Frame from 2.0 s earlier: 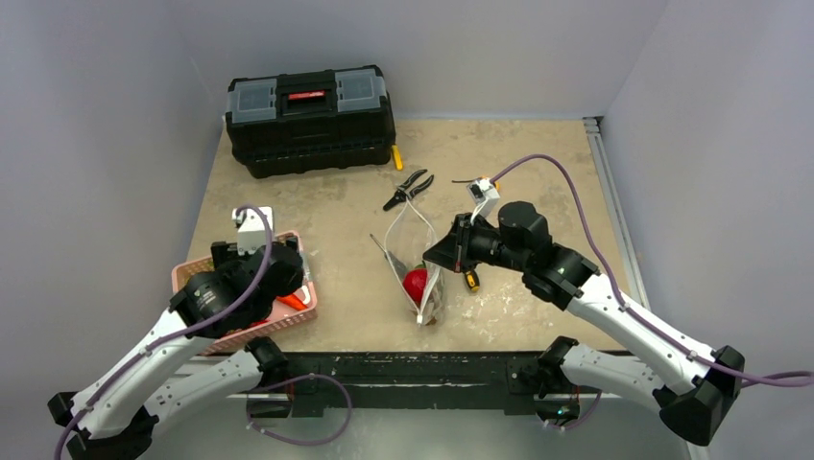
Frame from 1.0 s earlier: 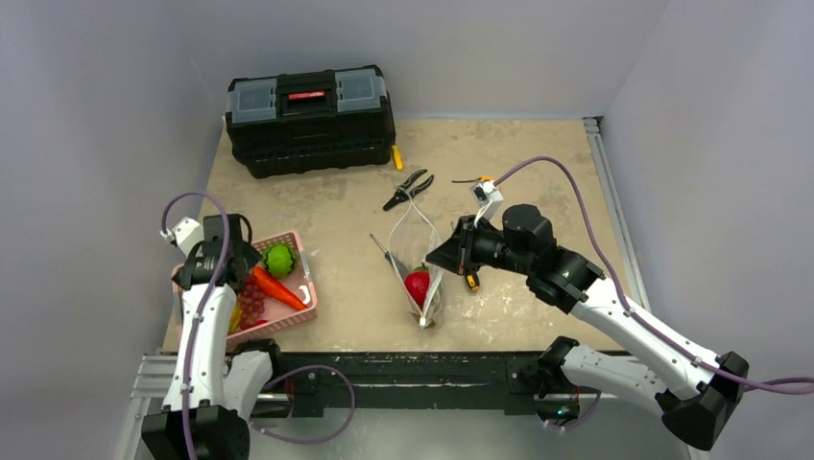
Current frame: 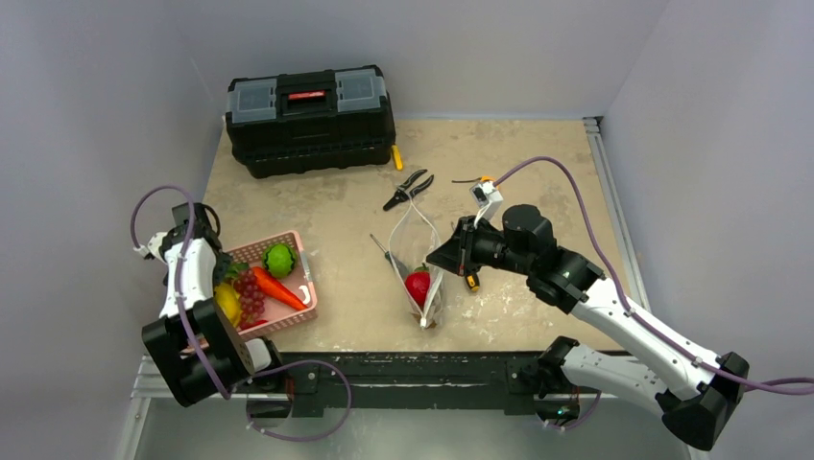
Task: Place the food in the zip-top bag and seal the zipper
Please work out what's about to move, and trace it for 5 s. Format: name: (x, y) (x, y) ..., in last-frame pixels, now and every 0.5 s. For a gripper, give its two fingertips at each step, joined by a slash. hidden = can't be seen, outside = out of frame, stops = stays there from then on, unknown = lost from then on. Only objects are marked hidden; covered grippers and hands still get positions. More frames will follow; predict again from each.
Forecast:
yellow banana bunch: (226, 308) (226, 306) (228, 306) (236, 285) (246, 250) (340, 219) (393, 231) (408, 232) (412, 256) (410, 267) (413, 270)
robot's left gripper: (209, 298)/(219, 278) (210, 295)/(217, 282) (213, 299)/(220, 284) (207, 288)/(212, 279) (235, 254)/(240, 244) (348, 221)/(351, 219) (374, 233)/(375, 230) (396, 233)/(398, 230) (398, 261)/(402, 258) (394, 270)/(399, 269) (396, 273)/(405, 270)

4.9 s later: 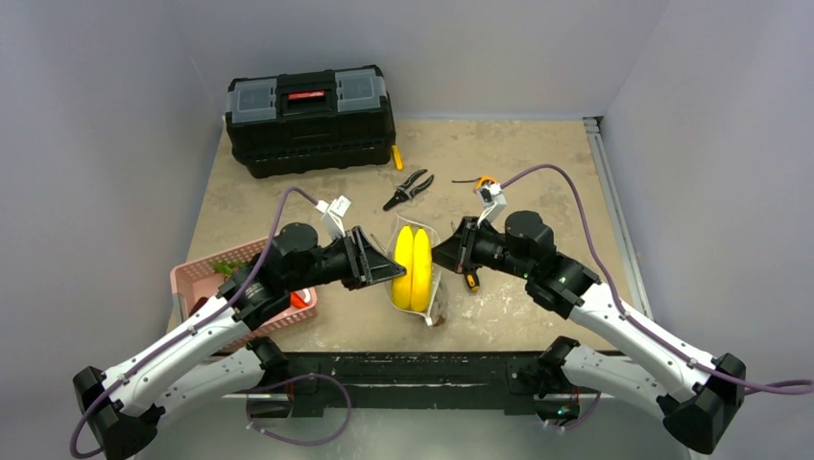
yellow banana bunch: (412, 269) (420, 277) (419, 280) (420, 281) (413, 280) (416, 288) (425, 286) stops
bright red tomato: hidden hidden hidden hidden (389, 302) (403, 300) (410, 295) stops
green bell pepper: hidden hidden hidden hidden (393, 281) (399, 283) (408, 281) (411, 280) stops
green-handled screwdriver: (388, 258) (388, 258) (388, 258) (388, 258) (378, 261) (360, 264) (344, 264) stops
robot's left gripper: (398, 273)/(405, 270) (388, 279)/(402, 274) (367, 276)/(383, 274) (381, 309)/(392, 307) (395, 283)/(396, 283) (393, 290)/(393, 290) (359, 286)/(382, 287) (285, 266)/(328, 275) (250, 254)/(294, 255) (218, 287)/(254, 262) (196, 317)/(220, 282)

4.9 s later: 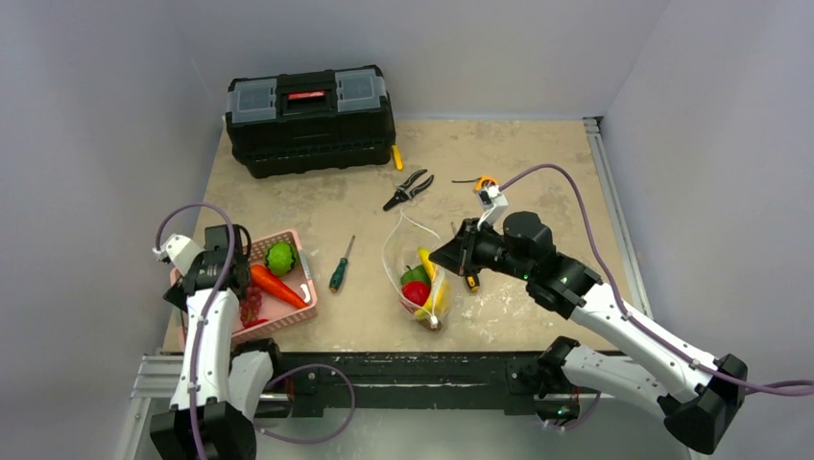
dark red apple: hidden hidden hidden hidden hidden (296, 235) (373, 256) (401, 255) (406, 256) (408, 273) (413, 265)
robot's left gripper: (198, 314)/(224, 280) (201, 333)/(212, 295) (212, 338)/(213, 302) (217, 332)/(216, 301) (220, 300)/(229, 268) (286, 251)/(303, 234) (369, 255)/(376, 273) (386, 259)/(410, 265) (382, 260)/(410, 265) (379, 258)/(412, 264) (344, 254)/(377, 262)

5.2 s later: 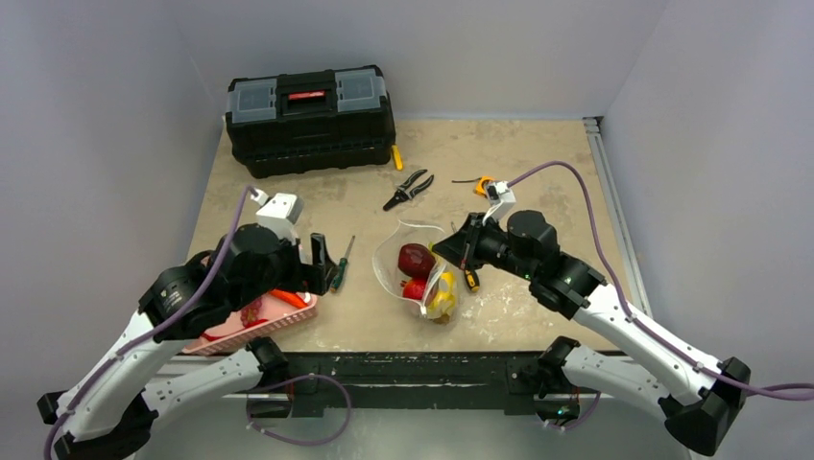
green toy watermelon: hidden (280, 258) (280, 258) (280, 259) (280, 260) (280, 261) (281, 254) (326, 246) (383, 253) (414, 271) (413, 295)
robot's left gripper: (298, 259)/(338, 268) (274, 265)/(317, 264) (259, 260)/(300, 252) (254, 260)/(293, 251) (255, 266)/(291, 258) (265, 269)/(292, 264) (261, 264)/(290, 257) (317, 253)/(336, 248) (386, 266)/(399, 267) (397, 281)/(415, 282) (383, 280)/(410, 285)

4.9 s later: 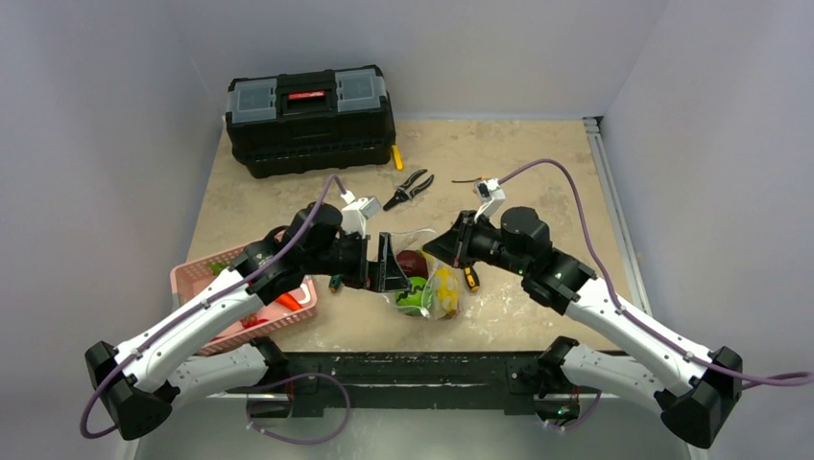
yellow banana bunch: (445, 288) (444, 288) (444, 288) (408, 297) (419, 299) (430, 300) stops
dark red apple: (411, 264) (410, 264) (410, 264) (390, 263) (399, 264) stops
bunch of red grapes: (246, 299) (246, 299) hidden hidden hidden (246, 299) (245, 299) (244, 299) (243, 298) (241, 297) (229, 288)
orange toy carrot: (270, 288) (270, 288) (270, 288) (270, 288) (270, 288) (270, 288) (270, 288) (270, 288) (271, 287) (271, 282) (262, 272)
bright red tomato: hidden hidden hidden (388, 304) (398, 298) (407, 293) stops
robot's left gripper: (383, 280)/(410, 285) (347, 264)/(378, 272) (386, 295)/(388, 295) (400, 281)/(400, 281) (388, 285)/(395, 286) (293, 249)/(326, 249) (230, 265)/(266, 252) (214, 283)/(239, 261) (219, 287)/(234, 263) (230, 285)/(233, 279) (217, 272)/(220, 266)

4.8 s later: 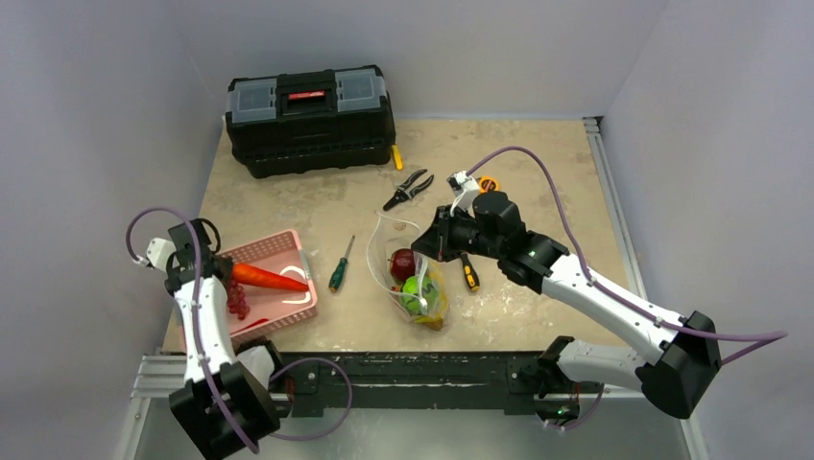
bunch of red grapes: (234, 292) (219, 280) (230, 290) (240, 300) (245, 301) (241, 299) (229, 283) (297, 245) (353, 228) (390, 226) (402, 241)
orange toy carrot: (266, 277) (253, 261) (263, 270) (273, 279) stops
robot's left gripper: (219, 280)/(222, 274) (200, 259)/(203, 252) (213, 294)/(235, 258) (224, 302)/(239, 278) (236, 304)/(246, 283) (232, 289)/(232, 287) (218, 277)/(219, 275) (268, 211)/(269, 209) (343, 226)/(343, 224) (389, 209)/(390, 207) (398, 237)/(399, 236)

